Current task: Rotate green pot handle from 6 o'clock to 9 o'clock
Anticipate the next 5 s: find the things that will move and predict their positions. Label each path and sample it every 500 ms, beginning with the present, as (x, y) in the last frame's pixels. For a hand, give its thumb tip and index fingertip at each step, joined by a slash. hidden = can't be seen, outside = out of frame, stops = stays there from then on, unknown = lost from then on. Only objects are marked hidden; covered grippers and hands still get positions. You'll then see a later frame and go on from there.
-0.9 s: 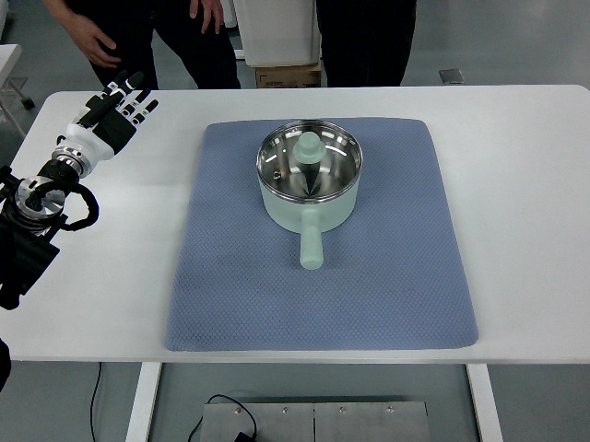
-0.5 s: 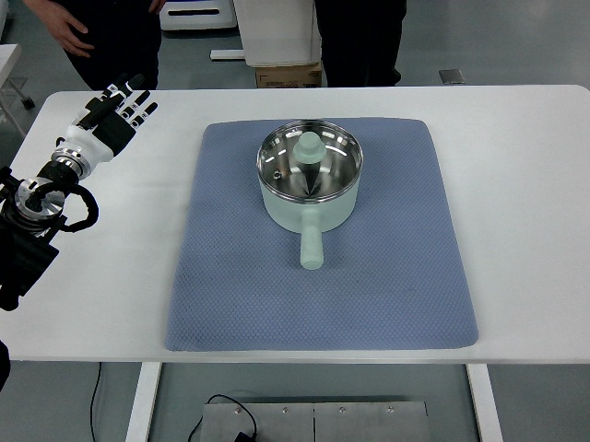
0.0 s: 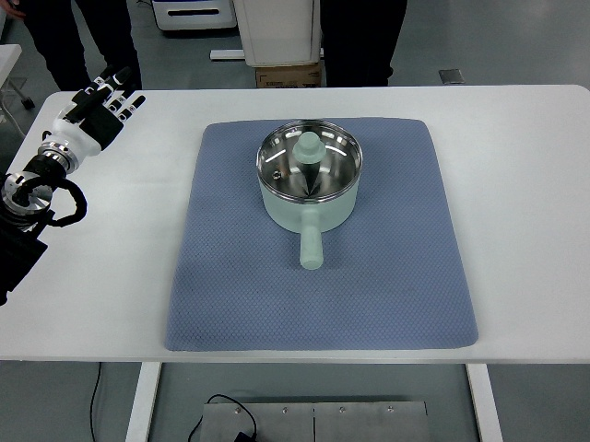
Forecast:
green pot with lid: (310, 183) (310, 183) (310, 183) (310, 183) (308, 183) (304, 183) (300, 182) (297, 179) stops
black and white robot hand: (127, 70)/(111, 70) (164, 1)/(152, 0) (243, 120)/(242, 104) (321, 240)/(332, 209) (331, 291)/(346, 253) (295, 296)/(310, 255) (257, 290)/(271, 247) (225, 271)/(235, 228) (205, 248)/(210, 206) (193, 204)/(193, 165) (200, 123)/(193, 92)

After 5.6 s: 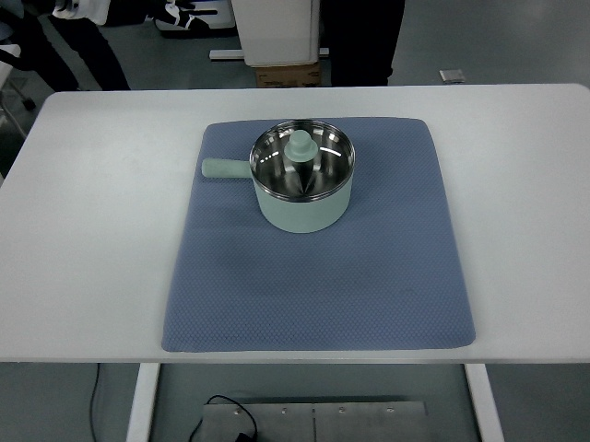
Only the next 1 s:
black and white robot hand: (207, 29)/(194, 6) (132, 11)/(124, 0) (126, 57)/(121, 50)

